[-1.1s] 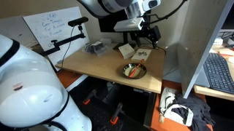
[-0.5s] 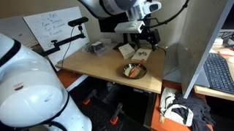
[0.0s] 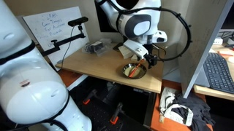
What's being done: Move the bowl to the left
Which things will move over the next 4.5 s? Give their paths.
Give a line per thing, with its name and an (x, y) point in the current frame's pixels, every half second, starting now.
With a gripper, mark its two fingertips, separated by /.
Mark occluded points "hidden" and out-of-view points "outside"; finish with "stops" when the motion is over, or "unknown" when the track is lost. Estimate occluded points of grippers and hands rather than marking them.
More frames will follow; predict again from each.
shiny metal bowl: (135, 71) (135, 71) (135, 71) (134, 71) (134, 70) (129, 69) (121, 68) (113, 68) stops
orange spoon: (136, 69) (136, 69) (136, 69) (136, 69) (136, 68) (130, 67) (121, 66) (113, 66) (113, 66) (114, 65)
gripper: (150, 68)/(140, 61) (147, 74)/(139, 66) (146, 80)/(139, 72) (144, 80)/(141, 76) (142, 78)/(141, 77) (140, 75)/(139, 74) (130, 69)/(129, 69) (123, 70)/(122, 69) (123, 71)/(122, 71) (125, 69)/(123, 68)

